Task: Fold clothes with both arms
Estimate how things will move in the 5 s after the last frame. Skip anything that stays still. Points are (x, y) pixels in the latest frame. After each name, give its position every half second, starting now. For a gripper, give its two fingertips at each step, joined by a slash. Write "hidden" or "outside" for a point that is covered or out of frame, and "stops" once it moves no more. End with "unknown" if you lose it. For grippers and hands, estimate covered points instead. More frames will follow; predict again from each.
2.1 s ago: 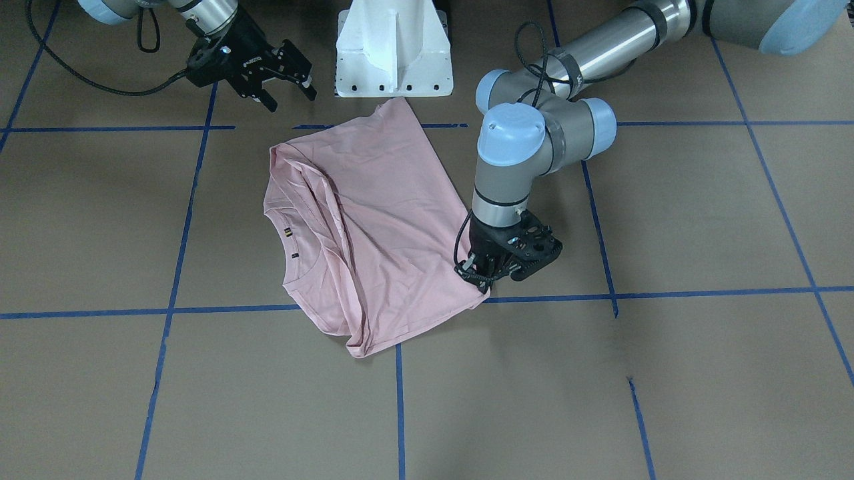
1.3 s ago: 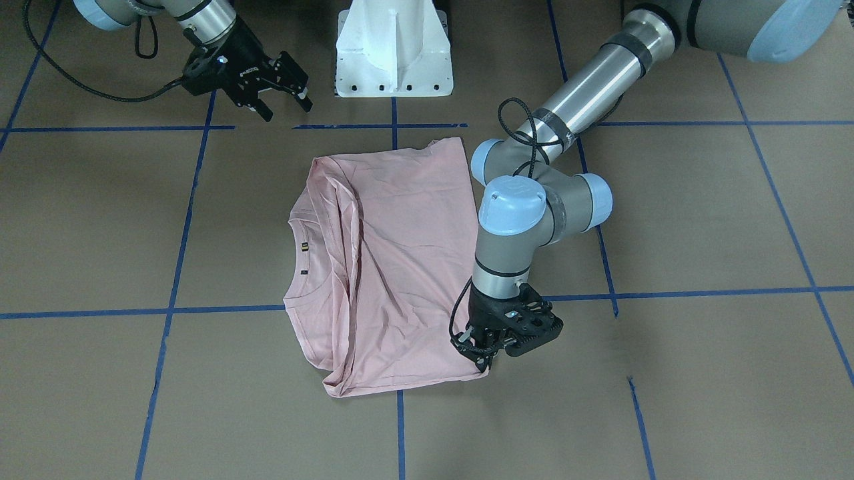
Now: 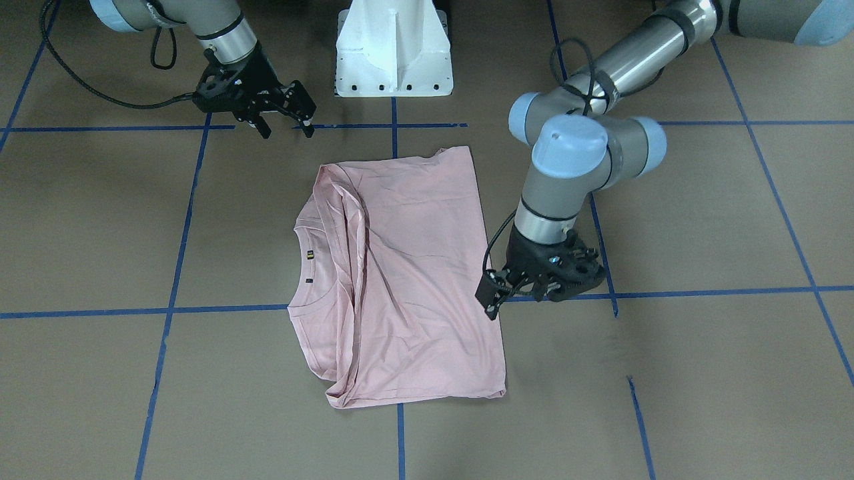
robot's left gripper: (532, 304)/(490, 321) (509, 188)/(479, 211) (471, 139)/(448, 165) (469, 138)/(447, 163) (473, 148)/(453, 171) (470, 149)/(454, 168) (465, 154)/(457, 164) stops
robot's right gripper: (310, 136)/(270, 138) (325, 145)/(284, 144) (326, 146)/(284, 145) (326, 146)/(285, 144) (326, 146)/(284, 144) (326, 147)/(284, 145) (326, 146)/(284, 145) (325, 148)/(284, 146) (338, 160)/(299, 153) (355, 178)/(319, 164) (350, 184)/(315, 166)

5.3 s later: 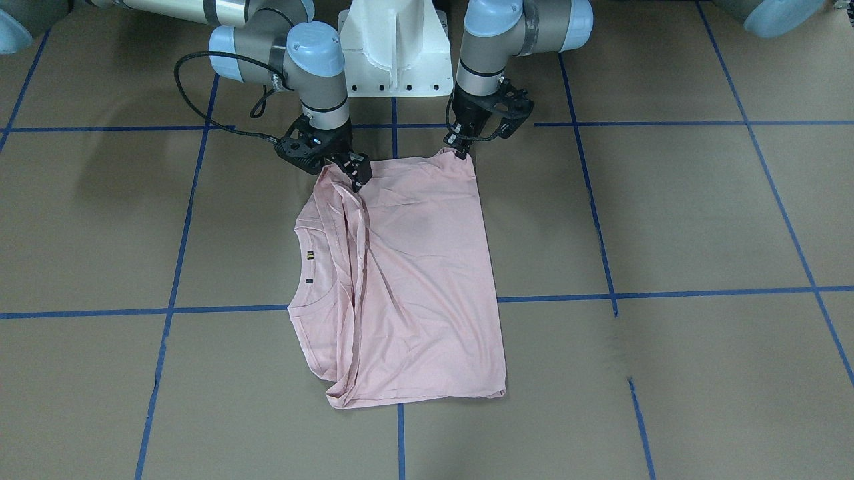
pink t-shirt: (402, 280) (402, 280) (402, 280) (402, 280) (403, 279) (404, 274) (407, 257) (410, 240) (412, 239) (415, 255) (417, 272)
robot's left gripper: (461, 158)/(461, 158) (459, 157)/(459, 158) (459, 157)/(459, 158) (459, 157)/(458, 157) (458, 157)/(458, 157) (453, 138)/(453, 138) (446, 84)/(446, 84) (456, 95)/(456, 96) (476, 154)/(475, 155) (481, 188)/(480, 188) (484, 226)/(484, 227)
robot's right gripper: (356, 190)/(321, 171) (357, 190)/(323, 171) (356, 188)/(327, 172) (354, 187)/(333, 175) (348, 183)/(342, 180) (351, 168)/(349, 167) (351, 128)/(348, 127) (354, 130)/(351, 129) (357, 180)/(355, 179) (373, 241)/(370, 240) (368, 279)/(365, 278)

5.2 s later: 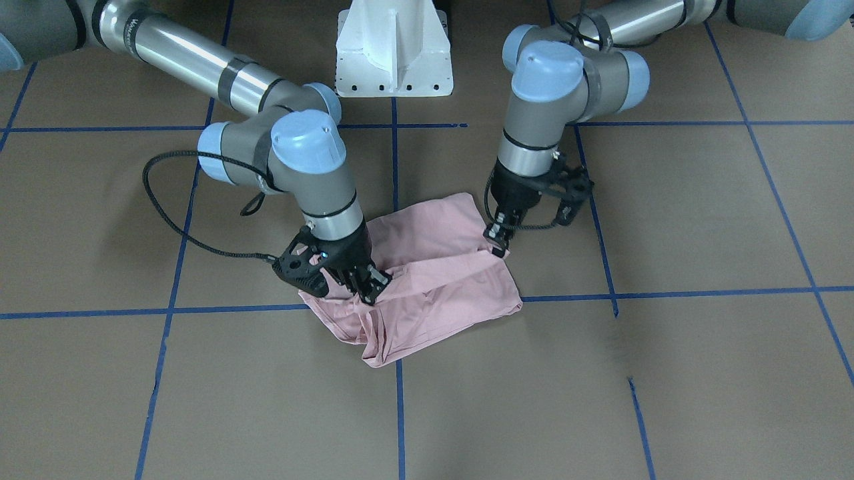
robot's left gripper: (500, 257)/(500, 258) (570, 312)/(550, 334) (603, 302)/(569, 331) (747, 279)/(693, 296) outside/(833, 249) outside outside outside outside outside outside
robot's right gripper: (370, 308)/(365, 306) (367, 389)/(329, 370) (310, 415)/(257, 394) (66, 383)/outside outside outside outside outside outside outside outside

